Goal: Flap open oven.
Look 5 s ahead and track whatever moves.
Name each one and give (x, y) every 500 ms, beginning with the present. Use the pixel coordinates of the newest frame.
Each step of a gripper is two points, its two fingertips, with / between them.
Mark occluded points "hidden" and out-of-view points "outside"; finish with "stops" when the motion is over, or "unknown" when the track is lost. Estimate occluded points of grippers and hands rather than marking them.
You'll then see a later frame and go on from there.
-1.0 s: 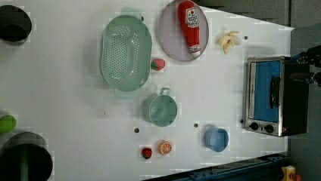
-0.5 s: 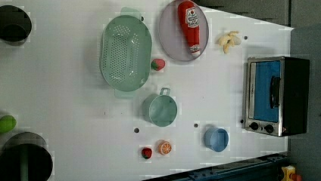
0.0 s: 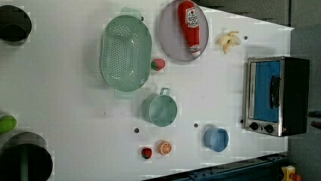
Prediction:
blue oven door with black handle: (265, 91) (265, 91) (265, 91) (265, 91) (265, 91) (265, 91) (265, 91) (265, 91) (261, 91) (253, 91) (244, 91)
robot gripper: (308, 115)/(311, 123) (295, 119)/(298, 122) (292, 111)/(295, 114) (289, 103)/(292, 105) (286, 96)/(289, 98) (281, 95)/(283, 97) (276, 93)/(278, 95) (271, 93)/(273, 95) (260, 91)/(262, 93) (245, 90)/(247, 92) (234, 90)/(236, 92)

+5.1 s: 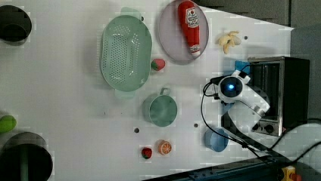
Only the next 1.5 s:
robot gripper: (231, 90)/(233, 92) (229, 90)/(231, 92) (225, 87)/(228, 89) (267, 78)/(271, 82)

